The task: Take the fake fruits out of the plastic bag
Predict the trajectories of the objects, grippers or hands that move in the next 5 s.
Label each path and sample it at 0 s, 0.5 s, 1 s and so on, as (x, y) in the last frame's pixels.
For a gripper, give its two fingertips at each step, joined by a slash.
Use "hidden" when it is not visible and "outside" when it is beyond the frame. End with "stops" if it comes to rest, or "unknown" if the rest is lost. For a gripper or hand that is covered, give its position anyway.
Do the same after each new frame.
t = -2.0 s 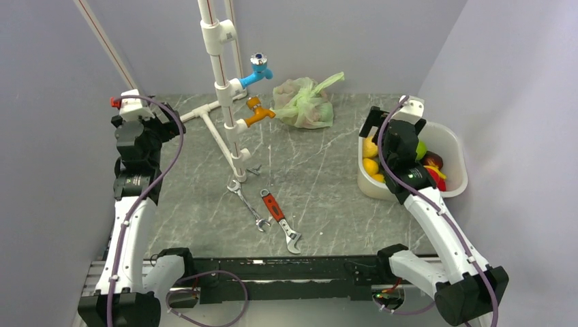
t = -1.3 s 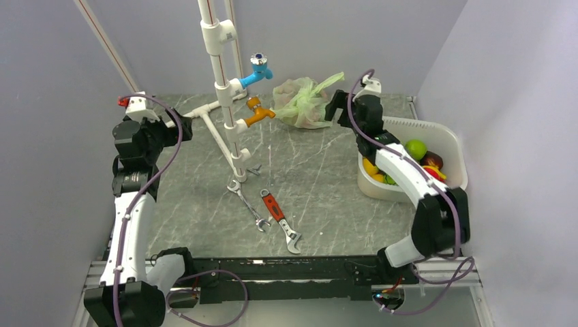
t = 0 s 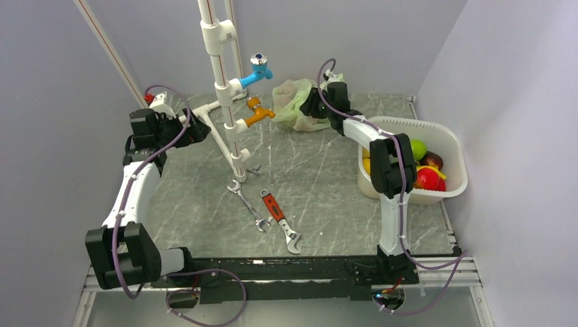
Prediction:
light green plastic bag: (303, 106) (298, 124) (294, 141) (293, 154) (291, 159) (290, 159) (288, 157) (281, 155) (276, 153) (278, 154) (281, 155)
robot's left gripper: (189, 133)/(210, 128) (200, 140)/(217, 133) (224, 142)/(234, 135) (259, 143)/(265, 142) (266, 147)/(271, 149) (273, 148)/(276, 149) (275, 152)/(278, 153) (268, 145)/(268, 145) (257, 133)/(257, 133) (273, 143)/(273, 143) (273, 143)/(273, 143)
robot's right gripper: (300, 109)/(308, 110) (299, 129)/(301, 129) (290, 167)/(291, 167) (290, 174)/(291, 173) (283, 163)/(285, 162) (283, 163)/(284, 163) (282, 162)/(283, 162) (293, 165)/(294, 165) (307, 171)/(312, 170) (277, 151)/(291, 148) (273, 151)/(282, 148)

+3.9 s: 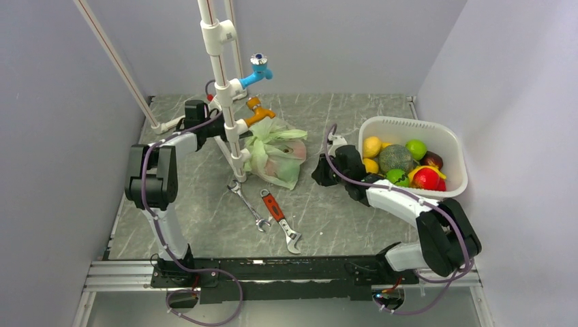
light green plastic bag: (275, 153) (278, 154) (280, 155) (282, 156) (284, 159) (285, 161) (286, 161) (287, 158) (289, 162) stops
robot's left gripper: (253, 134)/(253, 134) (272, 142)/(272, 142) (273, 143)/(273, 143) (271, 143)/(271, 143) (257, 137)/(257, 137) (259, 140)/(259, 140) (262, 144)/(262, 144) (262, 144)/(262, 144) (260, 143)/(260, 143) (251, 145)/(254, 140) (207, 158)/(221, 146)
robot's right gripper: (312, 175)/(315, 175) (281, 153)/(294, 151) (271, 149)/(284, 146) (288, 160)/(288, 160) (315, 181)/(317, 180) (295, 159)/(311, 151) (279, 160)/(293, 150) (280, 165)/(289, 156) (308, 165)/(308, 165) (318, 178)/(318, 178) (320, 172)/(320, 172)

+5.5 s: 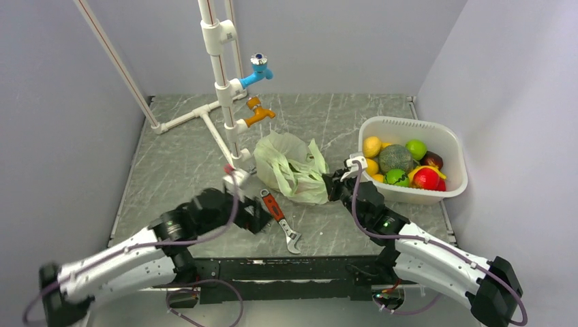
light green plastic bag: (292, 168) (292, 169) (296, 172) (297, 173) (299, 173) (298, 173) (296, 174) (296, 176) stops
robot's left gripper: (254, 202)/(274, 215) (277, 181)/(302, 195) (278, 155)/(278, 155) (275, 144)/(275, 144) (267, 153)/(267, 153) (267, 153)/(267, 153) (265, 161)/(265, 161) (258, 169)/(258, 169) (256, 172)/(256, 172) stops
robot's right gripper: (323, 174)/(324, 174) (325, 177)/(326, 177) (329, 189)/(330, 188) (323, 199)/(332, 197) (306, 160)/(327, 152) (295, 175)/(297, 174) (283, 212)/(288, 208) (300, 193)/(314, 189) (305, 216)/(319, 211) (287, 188)/(295, 185) (291, 196)/(313, 187)

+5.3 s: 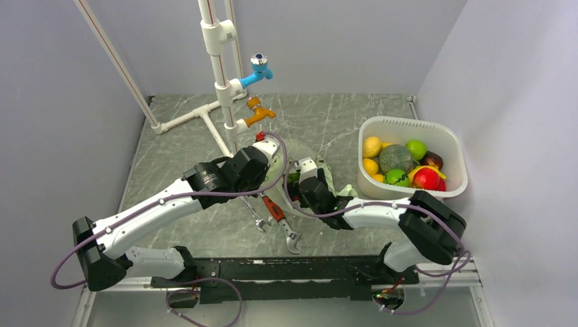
red fake apple: (299, 191) (302, 181) (305, 171) (352, 151) (370, 150) (375, 156) (374, 169) stops
robot's right gripper: (288, 194)/(311, 185) (289, 192)/(309, 183) (294, 177)/(314, 169) (337, 153)/(360, 155) (386, 144)/(405, 161) (371, 140)/(393, 155) (346, 136)/(368, 140) (294, 173)/(297, 171) (288, 178)/(291, 176) (291, 165)/(301, 165) (291, 150)/(309, 153)

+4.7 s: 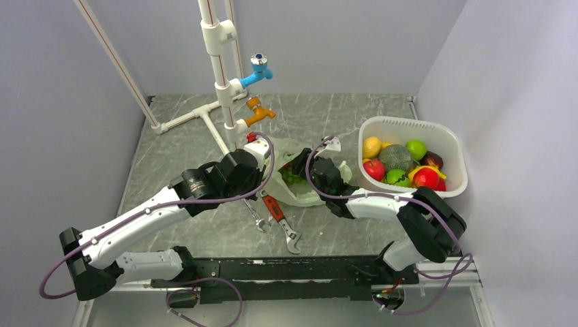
bunch of red fake berries: (288, 166) (290, 164) (297, 161) hidden (304, 159) (301, 160) hidden (289, 173) (288, 173) (288, 171) (291, 168)
bunch of green fake grapes: (295, 176) (297, 172) (301, 169) (307, 168) (306, 169) (306, 174) (302, 179) (299, 181) stops
robot's left gripper: (260, 184)/(260, 184) (261, 185)/(261, 185) (251, 166)/(276, 180) (279, 148)/(301, 166) (275, 153)/(288, 166) (286, 152)/(286, 152) (288, 163)/(288, 163) (285, 172)/(285, 172) (279, 176)/(279, 176) (272, 175)/(272, 175) (269, 164)/(269, 164)
robot's right gripper: (293, 157)/(306, 158) (293, 147)/(312, 150) (289, 167)/(305, 164) (292, 181)/(302, 177) (294, 187)/(302, 184) (295, 185)/(307, 183) (292, 159)/(305, 162) (283, 159)/(296, 160) (279, 153)/(286, 153) (286, 152)/(286, 152) (287, 163)/(287, 163)

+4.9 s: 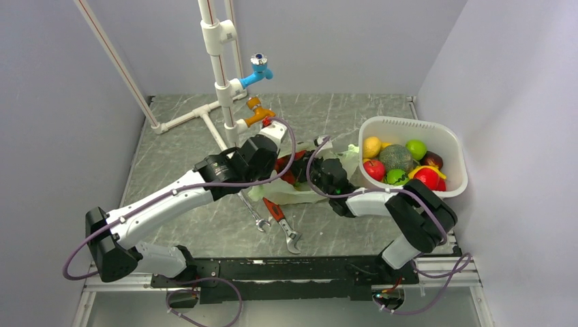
light green plastic bag: (303, 175) (302, 177) (303, 175) (303, 178) (304, 178) (304, 178) (304, 178) (305, 178) (306, 178) (308, 175) (312, 163)
bunch of red fake berries: (291, 168) (295, 168) (299, 172) (307, 155) (338, 138) (389, 141) (432, 150) (441, 155) (435, 154) stops
bunch of green fake grapes: (299, 182) hidden hidden (296, 179) (297, 178) (297, 178) (297, 178) (297, 178) (297, 178) (300, 178) (318, 166)
robot's left gripper: (269, 165)/(269, 165) (268, 163)/(268, 163) (271, 164)/(271, 164) (269, 173)/(269, 173) (268, 178)/(268, 178) (268, 178)/(268, 178) (268, 177)/(268, 177) (268, 175)/(268, 175) (273, 171)/(273, 171) (276, 170)/(276, 170) (313, 126)/(313, 126)
robot's right gripper: (287, 162)/(287, 162) (293, 159)/(293, 159) (298, 171)/(298, 171) (314, 146)/(314, 146) (347, 128)/(348, 128) (406, 142)/(407, 142) (439, 135)/(439, 136) (424, 125)/(438, 147) (338, 118)/(358, 119) (295, 168)/(309, 164) (322, 163)/(338, 167)

